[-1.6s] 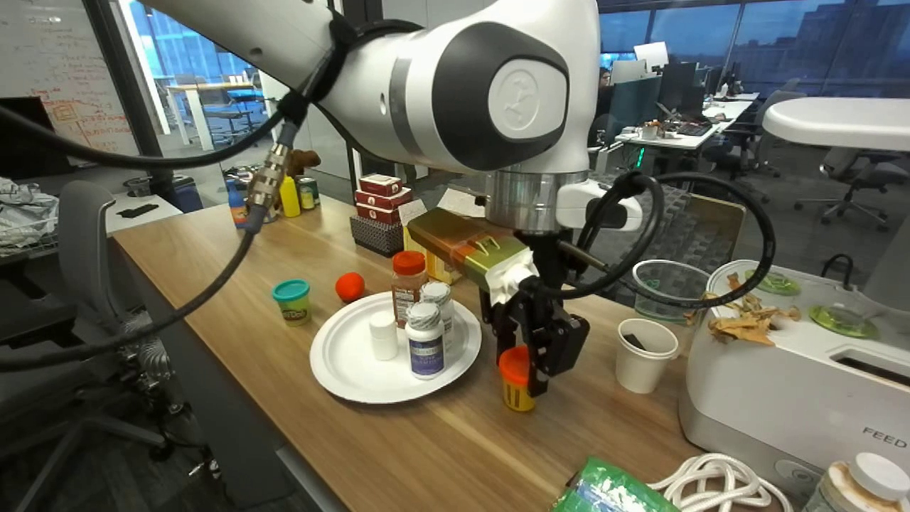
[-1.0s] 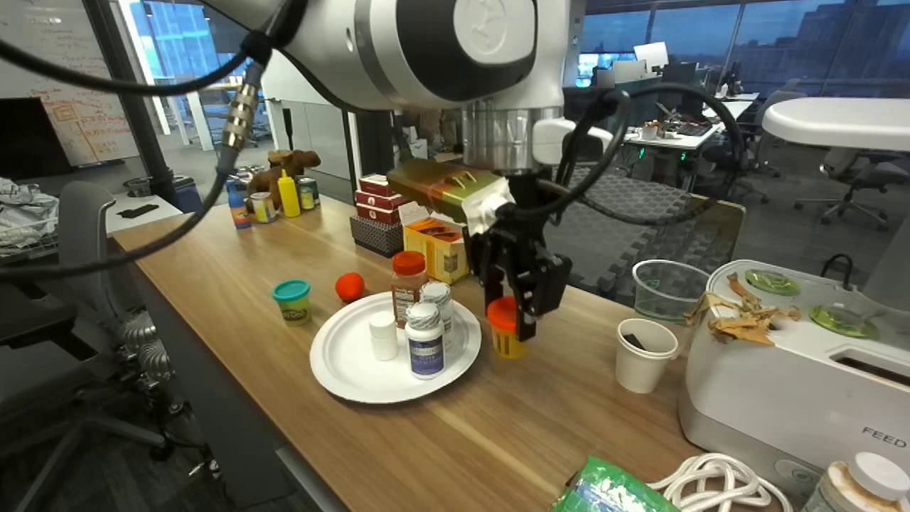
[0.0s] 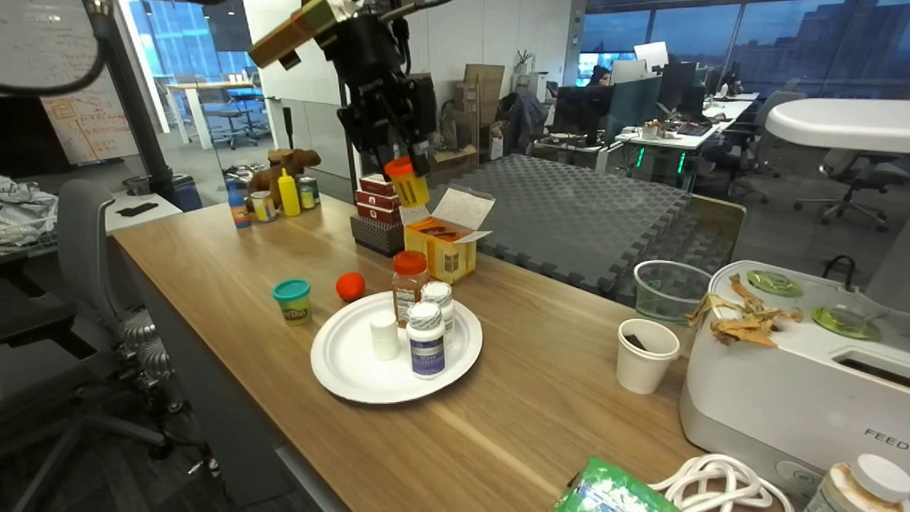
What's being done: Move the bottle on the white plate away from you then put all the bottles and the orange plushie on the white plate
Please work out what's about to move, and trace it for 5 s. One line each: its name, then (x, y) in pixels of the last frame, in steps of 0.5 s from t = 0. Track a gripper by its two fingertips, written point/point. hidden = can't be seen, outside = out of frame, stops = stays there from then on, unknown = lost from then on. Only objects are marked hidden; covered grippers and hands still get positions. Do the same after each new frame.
yellow tub with orange lid: (407, 182) (382, 219) (360, 254) (348, 283) (348, 291) (348, 301) (356, 307) (365, 313) stops
gripper: (425, 175)/(397, 181) (378, 189)/(349, 194) (379, 254)/(349, 253) (365, 284)/(335, 280) (366, 292)/(335, 287) (365, 301)/(335, 297) (377, 308)/(346, 305) (384, 310)/(353, 307) (394, 306)/(342, 302) (397, 299)/(341, 295) (389, 246)/(329, 246)

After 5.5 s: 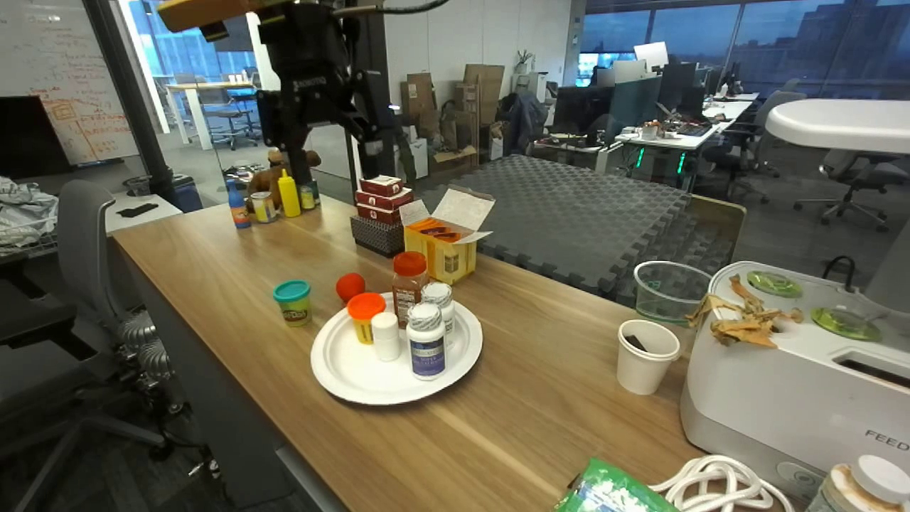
play-doh tub with teal lid: (293, 300) (293, 300) (293, 300) (293, 300) (293, 300) (293, 300) (292, 300) (289, 300) (296, 307) (318, 324) (341, 340)
gripper: (372, 180)/(309, 186) (371, 169)/(307, 175) (334, 205)/(276, 209) (260, 248)/(207, 251) (300, 271)/(251, 272) (324, 293)/(276, 291) (310, 298)/(270, 295) (303, 302)/(274, 299) (304, 295)/(277, 292) (299, 301)/(275, 295) (345, 337)/(324, 324)

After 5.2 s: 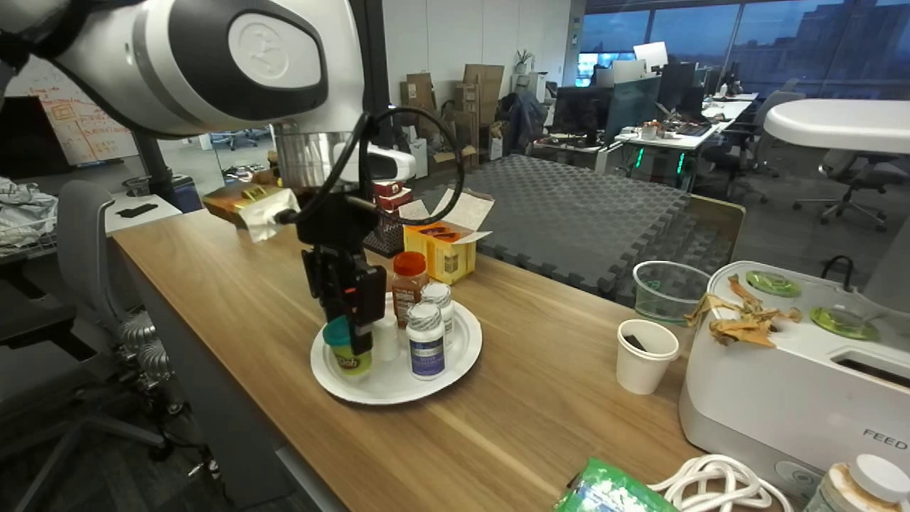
play-doh tub with teal lid: (350, 347) (356, 351) (363, 354) stops
round orange plushie: (350, 287) (350, 287) (350, 287) (350, 287) (350, 287) (350, 287) (349, 287) (349, 287) (347, 289) (346, 264) (338, 247)
gripper: (362, 350)/(340, 336) (375, 365)/(353, 350) (382, 363)/(352, 343) (382, 327)/(342, 313) (329, 250)/(289, 249) (346, 251)/(293, 255) (372, 275)/(316, 280) (369, 287)/(318, 291) (362, 301)/(333, 303) (362, 279)/(333, 281) (357, 252)/(329, 253)

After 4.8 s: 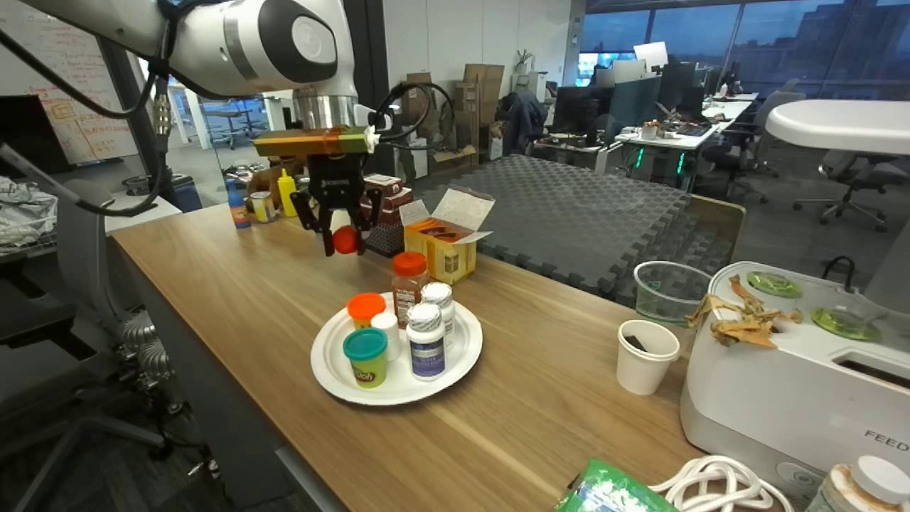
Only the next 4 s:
round orange plushie: (346, 240) (327, 256) (313, 297) (322, 310) (329, 313) (334, 326) (339, 339) stops
gripper: (361, 254)/(333, 255) (343, 271)/(316, 271) (328, 317)/(304, 313) (339, 327)/(316, 324) (345, 328)/(321, 329) (351, 323)/(313, 329) (350, 310)/(305, 320) (284, 240)/(235, 247) (230, 121)/(192, 132)

